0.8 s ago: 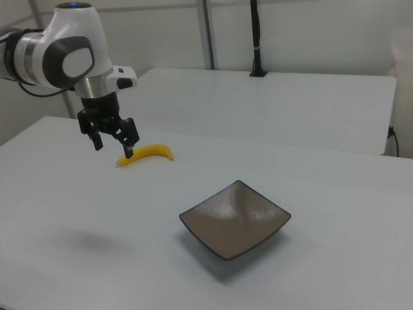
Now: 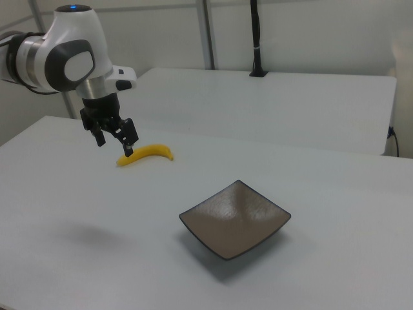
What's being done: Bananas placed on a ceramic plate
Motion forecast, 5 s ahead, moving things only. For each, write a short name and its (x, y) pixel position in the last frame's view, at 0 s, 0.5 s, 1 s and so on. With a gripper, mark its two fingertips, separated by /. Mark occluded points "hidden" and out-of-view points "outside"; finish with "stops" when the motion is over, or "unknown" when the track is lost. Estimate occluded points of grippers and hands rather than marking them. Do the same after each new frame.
yellow banana: (145, 152) (145, 152) (145, 152) (146, 152) (149, 149) (151, 147) (154, 148) (167, 159) (189, 179) (211, 199) (224, 212)
gripper: (129, 154)/(104, 145) (124, 142)/(111, 125) (134, 145)/(127, 127) (144, 159)/(138, 140) (149, 158)/(146, 150) (152, 144)/(149, 138) (150, 148)/(145, 143) (168, 161)/(162, 157) (201, 172)/(194, 169) (224, 185)/(216, 181) (233, 190)/(211, 179)

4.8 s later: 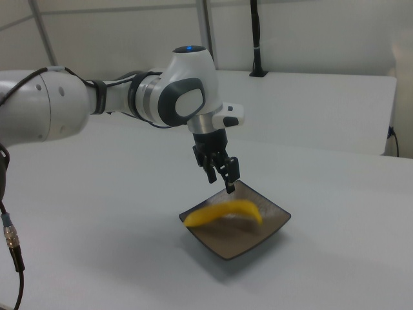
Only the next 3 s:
yellow banana: (223, 210) (224, 215) (224, 220) stops
gripper: (230, 190)/(215, 182) (232, 186)/(210, 175) (193, 159)/(171, 150) (148, 143)/(123, 137) (120, 140)/(92, 136) (127, 143)/(99, 139) unknown

